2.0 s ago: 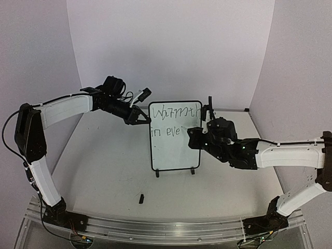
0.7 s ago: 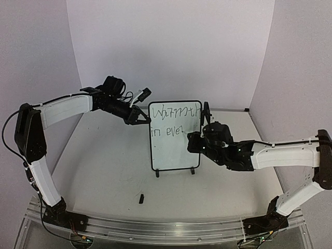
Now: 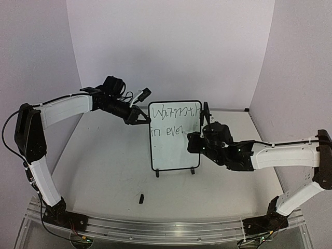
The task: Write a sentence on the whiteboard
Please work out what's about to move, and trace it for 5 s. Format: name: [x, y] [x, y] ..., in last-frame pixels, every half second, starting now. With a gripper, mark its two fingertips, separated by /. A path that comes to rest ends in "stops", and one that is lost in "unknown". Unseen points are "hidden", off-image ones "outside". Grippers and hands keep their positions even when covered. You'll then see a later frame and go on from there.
white marker pen: [189, 135] [190, 132] [192, 131] [192, 131] [192, 131] [194, 133] [198, 130] [197, 130] [196, 131] [191, 138] [189, 140]
right gripper: [187, 136]/[189, 134] [188, 133]/[190, 131] [191, 132]/[193, 130] [190, 132]/[192, 130] [191, 132]/[192, 130] [193, 134]/[195, 132] [197, 131]/[198, 129] [196, 131]/[197, 129] [194, 132]/[196, 130] [189, 139]/[191, 137] [187, 141]/[189, 139]

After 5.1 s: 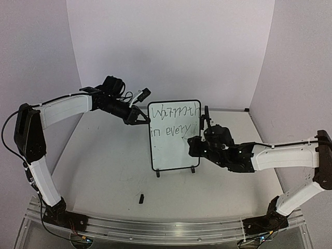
white marker pen: [189, 140] [181, 143] [163, 153] [160, 148] [162, 149] [163, 152] [165, 152] [167, 153] [168, 153] stops
right gripper: [187, 141]/[189, 139] [179, 145]/[180, 142] [161, 154]/[162, 152] [158, 149]/[160, 147] [160, 150]/[162, 148] [162, 153]/[163, 151] [163, 153]/[165, 151] [165, 154]/[167, 152] [166, 154]/[168, 152] stops

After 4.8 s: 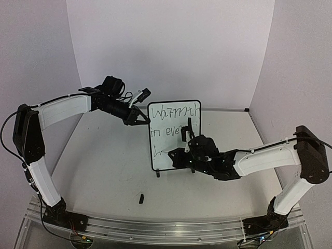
white marker pen: [169, 153] [171, 152] [172, 155] [174, 154] [175, 151] [175, 153] [179, 154] [181, 151] stops
right gripper: [168, 154]/[170, 151] [169, 153]/[171, 151] [171, 156]/[172, 154] [172, 155]/[174, 153] [173, 152]/[175, 150] [173, 154]/[175, 152] [177, 155]/[179, 153] [179, 152]/[181, 150] [178, 152]/[179, 150] [178, 154]/[179, 152] [180, 153]/[182, 150]

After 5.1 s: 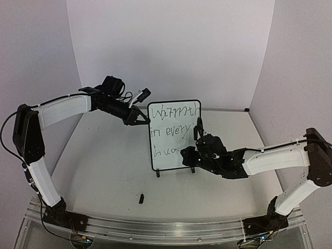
white marker pen: [182, 151] [181, 151] [181, 158] [184, 157] [187, 156] [188, 155] [188, 154] [188, 154] [206, 140] [212, 143] [212, 144]
right gripper: [181, 152]/[182, 150] [180, 152]/[182, 150] [180, 159]/[181, 157] [182, 158]/[184, 156] [185, 157]/[187, 155] [186, 156]/[188, 154] [187, 155]/[188, 153] [187, 155]/[188, 153] [205, 141]/[206, 139] [210, 144]/[212, 142] [211, 145]/[212, 142]

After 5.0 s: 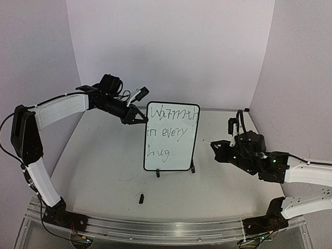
white marker pen: [212, 144] [213, 144] [212, 145] [207, 150] [202, 158] [203, 160] [204, 161] [205, 163] [205, 164] [198, 170] [186, 176]
black marker cap: [142, 199] [142, 199] [142, 199] [142, 199] [142, 199] [142, 199] hidden hidden hidden hidden [149, 190]
left gripper: [147, 121]/[147, 119] [147, 125]/[148, 122] [147, 126]/[147, 122] [138, 142]/[139, 139] [133, 188]/[135, 185] [138, 205]/[143, 201] [139, 206]/[145, 202] [140, 206]/[145, 201] [141, 205]/[143, 203] [142, 203]/[144, 201] [146, 194]/[146, 191]
right gripper: [211, 145]/[212, 142] [211, 146]/[212, 143] [211, 146]/[212, 144] [205, 151]/[206, 149] [200, 159]/[201, 157] [201, 161]/[202, 158] [202, 162]/[203, 160] [203, 164]/[204, 162] [203, 165]/[204, 162] [197, 170]/[197, 168] [185, 176]/[185, 174]

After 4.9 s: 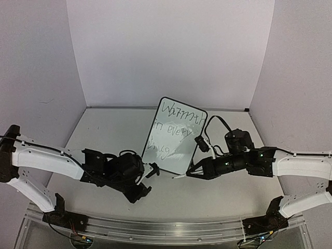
white marker pen: [187, 175] [181, 180] [174, 179] [173, 180] [172, 180] [169, 181] [167, 182] [166, 183] stops
right gripper: [186, 175]/[186, 173] [180, 181]/[179, 177] [174, 179]/[173, 175] [172, 180]/[172, 177] [171, 180]/[171, 177] [168, 181]/[168, 178] [165, 183]/[164, 179] [163, 185]/[162, 182] [161, 186]/[160, 183] stops

